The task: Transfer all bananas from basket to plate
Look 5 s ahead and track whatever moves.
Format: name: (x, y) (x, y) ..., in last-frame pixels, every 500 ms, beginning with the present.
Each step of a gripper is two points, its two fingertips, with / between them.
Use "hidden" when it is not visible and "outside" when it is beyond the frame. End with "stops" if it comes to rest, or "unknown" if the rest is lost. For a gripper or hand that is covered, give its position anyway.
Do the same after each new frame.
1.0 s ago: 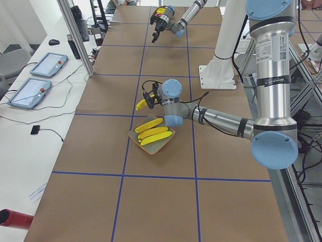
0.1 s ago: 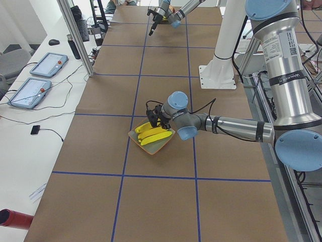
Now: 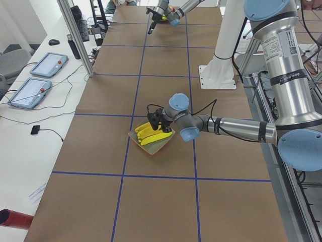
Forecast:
yellow banana: (150, 131) (154, 136) (157, 141) (158, 145) (156, 144) (154, 142) stops
robot's left gripper: (160, 128)/(157, 122) (165, 138)/(162, 132) (168, 144)/(165, 138) (168, 145)/(165, 139) (166, 143)/(162, 138) (163, 141)/(160, 136) (162, 141)/(159, 135) (165, 142)/(159, 129) (162, 140)/(158, 126) (152, 150)/(154, 135) (143, 161)/(147, 146)
robot's right gripper: (149, 34)/(148, 35) (148, 33)/(147, 33) (146, 30)/(145, 29) (145, 26)/(143, 24) (145, 24)/(143, 21) (145, 23)/(143, 20) (145, 22)/(143, 20) (145, 19)/(143, 17) (145, 15)/(143, 13) (148, 13)/(146, 11) (148, 10)/(147, 6)

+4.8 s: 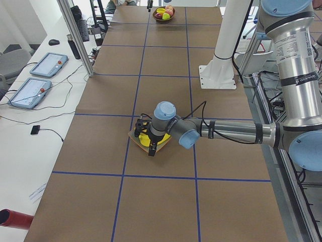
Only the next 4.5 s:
robot's left gripper: (146, 158)/(149, 144) (139, 162)/(143, 146) (135, 159)/(138, 143) (139, 158)/(141, 142) (139, 158)/(141, 142) (136, 161)/(138, 145) (132, 165)/(136, 149) (130, 169)/(135, 152) (130, 169)/(134, 152) (126, 165)/(130, 148)
robot's right gripper: (149, 11)/(147, 8) (148, 8)/(147, 4) (152, 5)/(150, 1) (153, 5)/(151, 1) (153, 5)/(151, 0) (153, 4)/(151, 0) (154, 3)/outside (156, 2)/outside stops

